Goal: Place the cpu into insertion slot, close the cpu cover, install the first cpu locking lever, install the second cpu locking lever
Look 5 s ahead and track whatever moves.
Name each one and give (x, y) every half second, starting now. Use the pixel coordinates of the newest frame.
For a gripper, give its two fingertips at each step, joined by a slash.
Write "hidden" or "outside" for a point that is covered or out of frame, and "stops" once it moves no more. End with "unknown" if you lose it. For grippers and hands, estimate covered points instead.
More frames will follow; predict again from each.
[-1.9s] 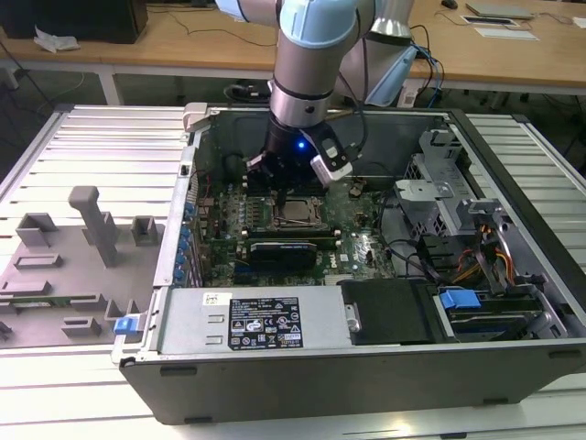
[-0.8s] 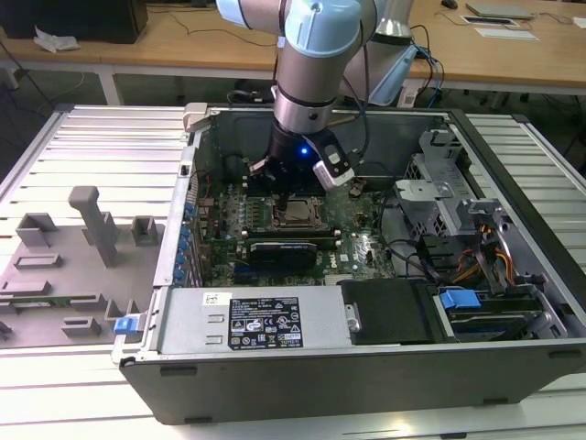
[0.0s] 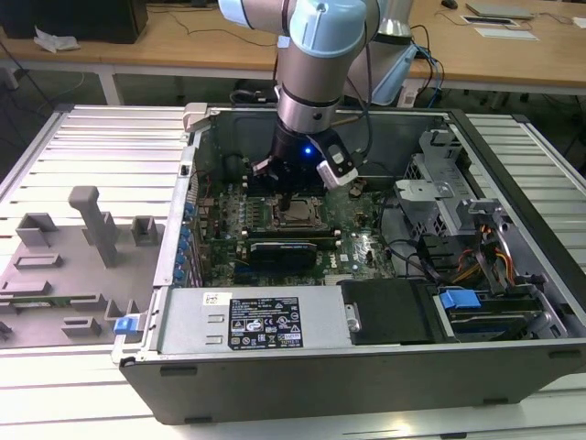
gripper: (284, 206)/(284, 207) (285, 204)/(284, 204) (285, 204)/(284, 204) (286, 206)/(286, 206) (291, 206)/(291, 206) (296, 206)/(296, 206) (302, 206)/(301, 206) stops

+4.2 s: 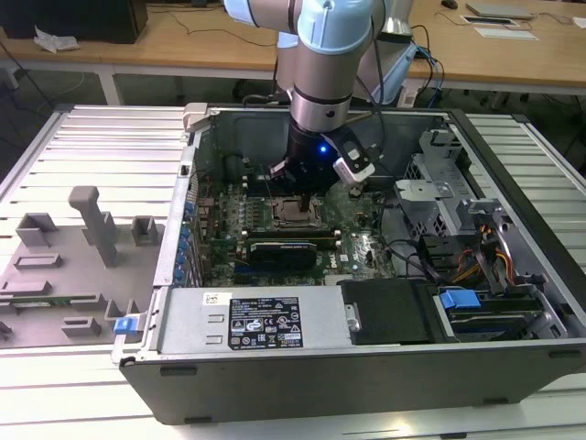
gripper: (303, 208)/(303, 208) (303, 209)/(303, 209) (303, 209)/(303, 209) (304, 207)/(304, 207) (304, 205)/(304, 205) (299, 205)/(298, 205) (291, 206)/(291, 206) (285, 206)/(285, 206) stops

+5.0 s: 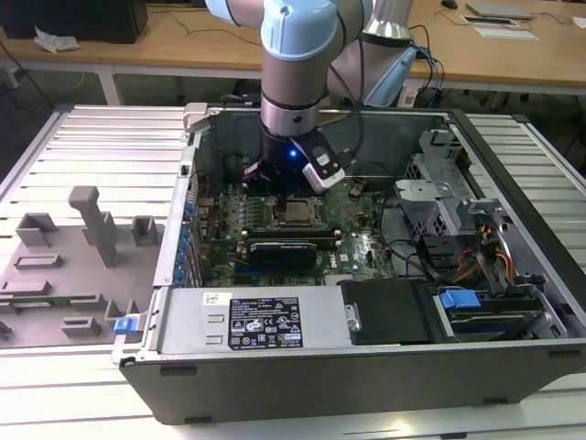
gripper: (282, 208)/(281, 208) (282, 207)/(282, 207) (282, 204)/(282, 204) (283, 196)/(283, 196) (283, 198)/(283, 198) (285, 201)/(285, 201) (295, 201)/(295, 202) (298, 203)/(297, 203) stops

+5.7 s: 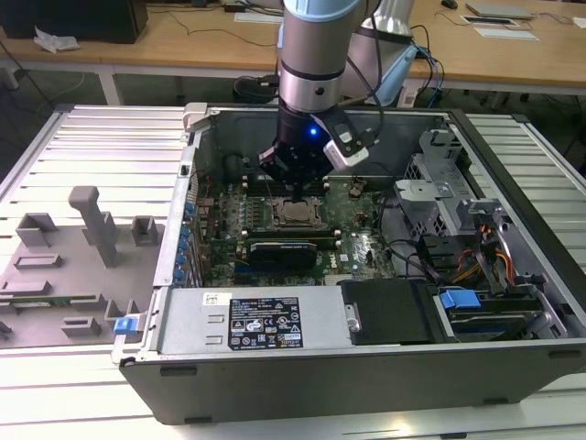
gripper: (297, 199)/(297, 199) (290, 199)/(290, 199) (282, 199)/(281, 199) (269, 199)/(269, 199) (269, 196)/(269, 196) (269, 192)/(268, 192) (262, 189)/(262, 189) (259, 183)/(259, 183) (257, 175)/(256, 175) (257, 173)/(257, 173) (266, 173)/(266, 173)

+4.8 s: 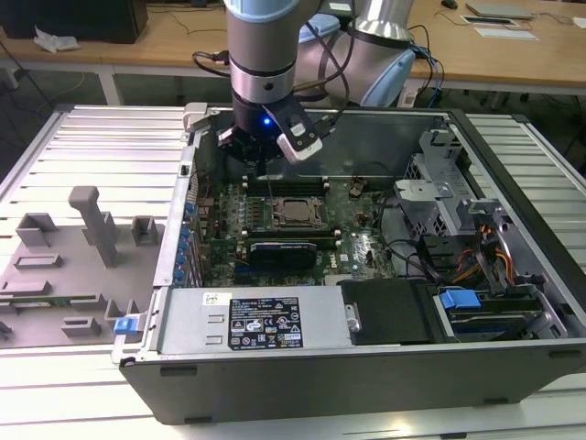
second metal CPU locking lever: (269, 181) (283, 187) (291, 190) stops
gripper: (261, 173)/(261, 173) (276, 173)/(276, 173) (290, 173)/(289, 173) (294, 174)/(294, 174) (296, 176)/(296, 176) (297, 178)/(296, 178) (297, 180)/(297, 180) (298, 183)/(298, 184) stops

